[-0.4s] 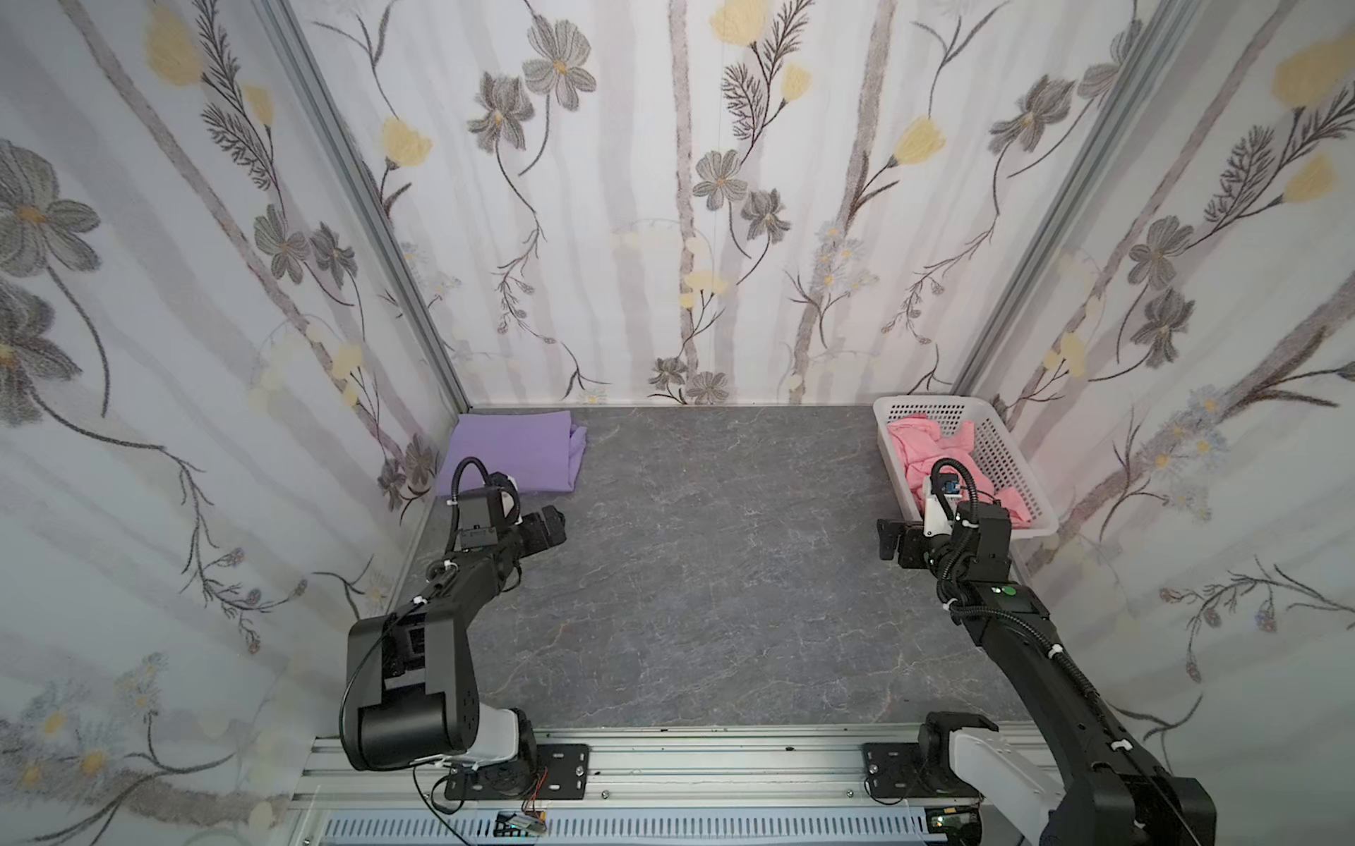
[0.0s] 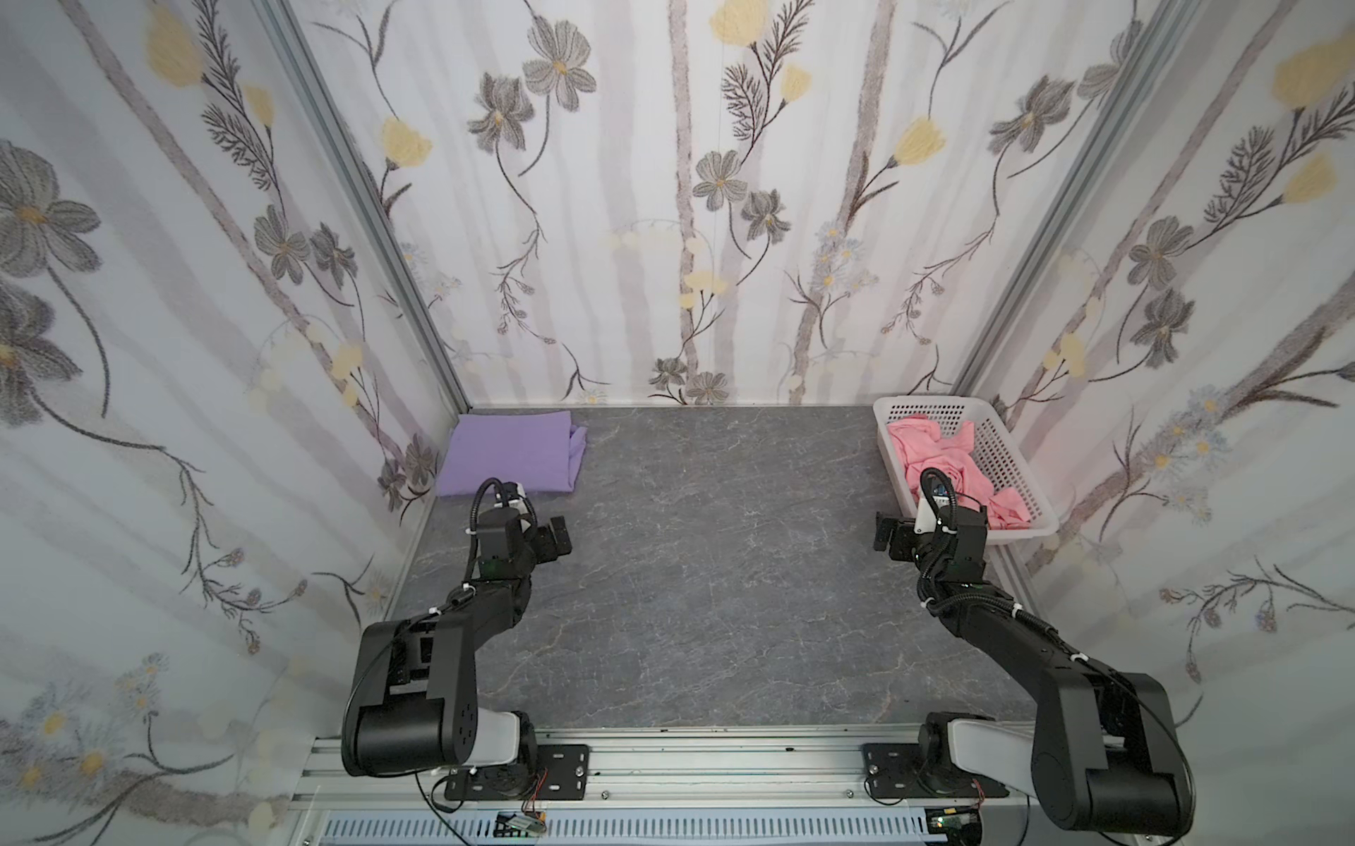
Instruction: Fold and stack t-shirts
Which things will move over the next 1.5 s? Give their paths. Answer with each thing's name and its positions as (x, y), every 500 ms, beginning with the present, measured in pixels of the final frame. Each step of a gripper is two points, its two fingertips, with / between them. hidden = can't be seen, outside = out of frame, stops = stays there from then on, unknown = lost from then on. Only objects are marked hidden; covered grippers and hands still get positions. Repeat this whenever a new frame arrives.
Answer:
robot's right gripper: (876, 517)/(929, 521) (846, 512)/(897, 508) (837, 519)/(887, 511) (833, 524)/(881, 514)

